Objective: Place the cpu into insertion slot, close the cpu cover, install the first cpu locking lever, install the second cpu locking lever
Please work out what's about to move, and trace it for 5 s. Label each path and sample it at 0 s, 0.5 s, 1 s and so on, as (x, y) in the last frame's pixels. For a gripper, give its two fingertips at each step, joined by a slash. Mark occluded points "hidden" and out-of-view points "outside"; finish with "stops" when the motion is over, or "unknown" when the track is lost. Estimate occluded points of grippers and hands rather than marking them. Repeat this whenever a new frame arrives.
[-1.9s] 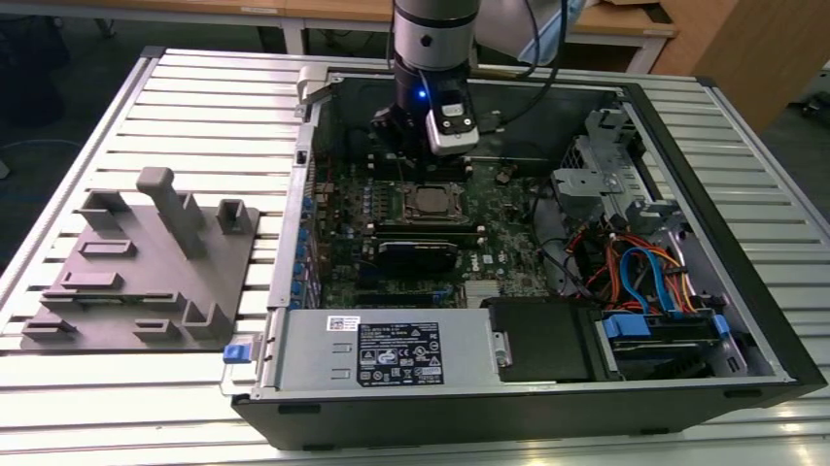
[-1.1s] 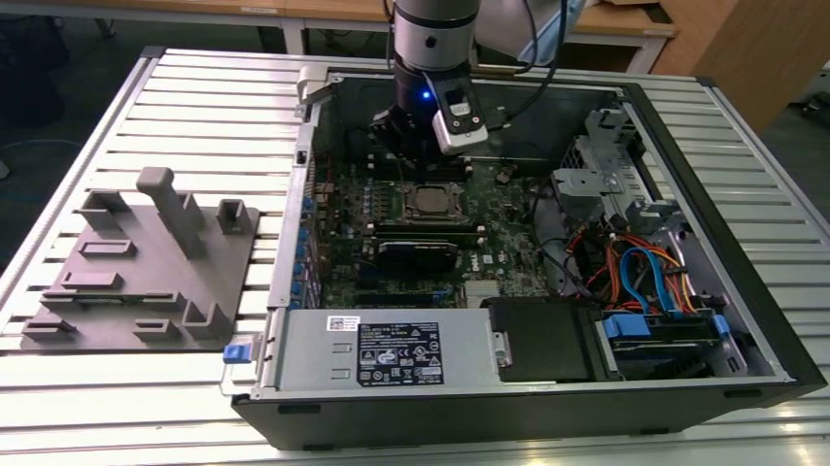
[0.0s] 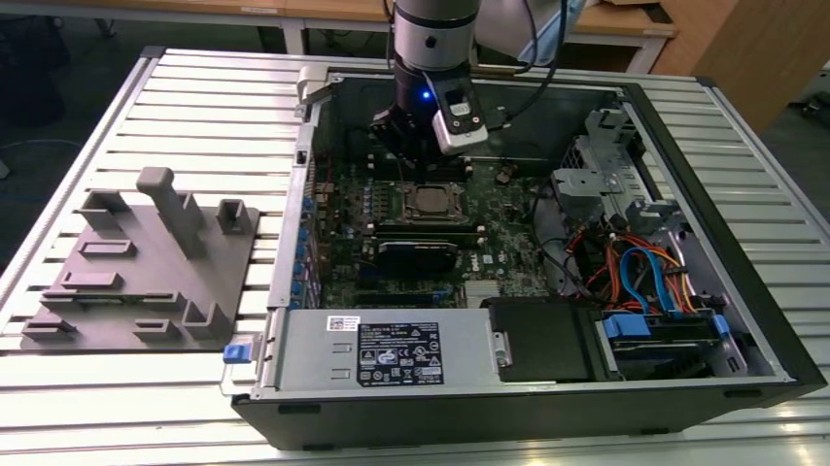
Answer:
gripper: (420, 188)/(420, 188) (420, 188)/(420, 188) (420, 188)/(419, 188) (418, 188)/(418, 188) (415, 188)/(415, 188) (414, 188)/(414, 188) (414, 188)/(414, 188) (412, 188)/(411, 188) (407, 188)/(407, 188) stops

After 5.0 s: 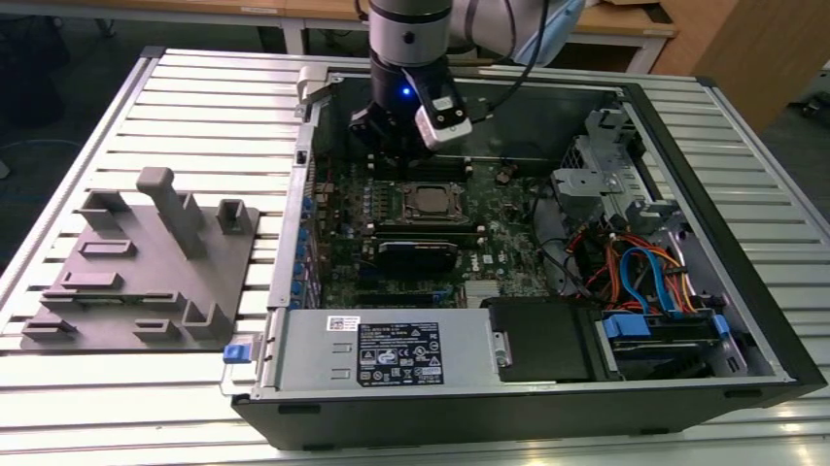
gripper: (402, 185)/(402, 185) (401, 186)/(401, 186) (401, 186)/(401, 186) (399, 186)/(399, 186) (393, 184)/(393, 184) (391, 183)/(391, 183) stops

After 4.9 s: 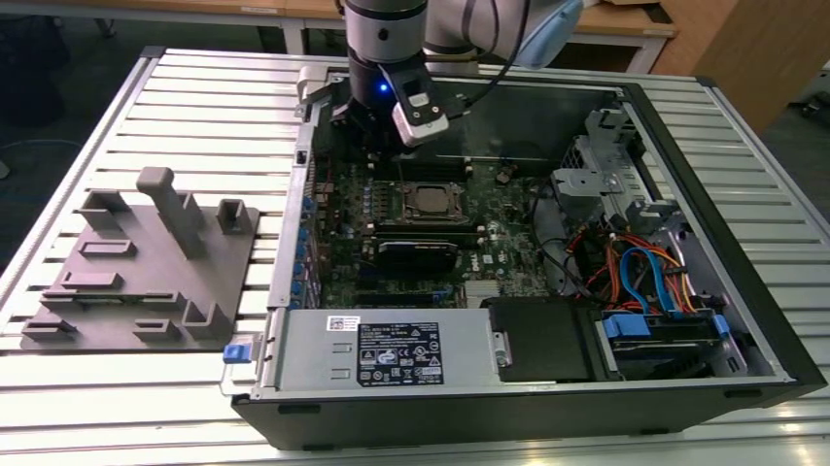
gripper: (386, 180)/(386, 180) (385, 176)/(385, 176) (385, 171)/(385, 171) (385, 169)/(385, 169) (385, 167)/(385, 167) (387, 166)/(387, 166) (388, 166)/(388, 166) (389, 166)/(389, 166) (392, 166)/(392, 166) stops

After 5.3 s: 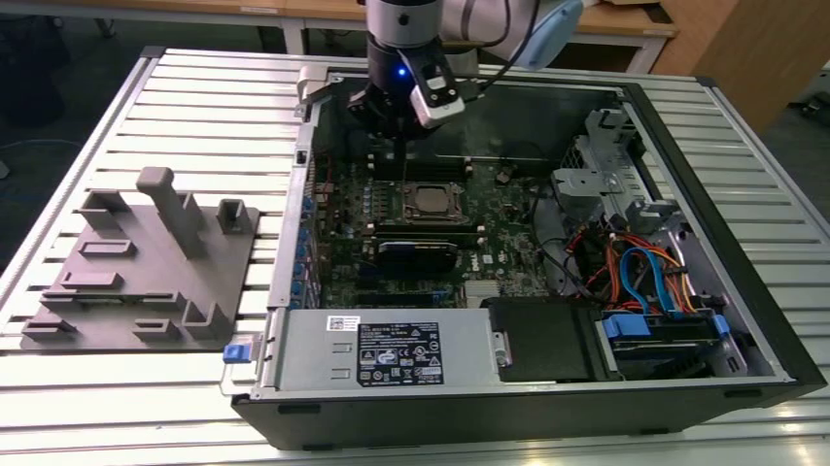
metal cpu locking lever: (406, 170) (412, 171) (419, 172) stops

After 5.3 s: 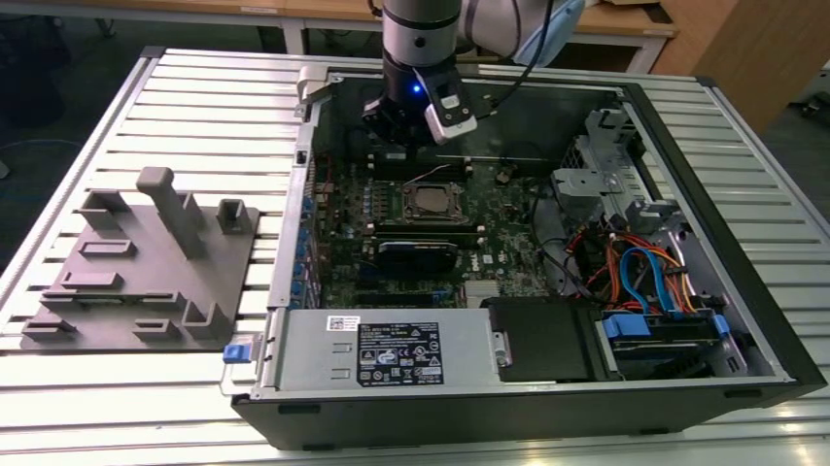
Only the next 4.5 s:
gripper: (410, 169)/(410, 169) (411, 169)/(410, 169) (411, 169)/(411, 169) (411, 170)/(411, 170) (415, 171)/(415, 171) (420, 173)/(420, 173) stops

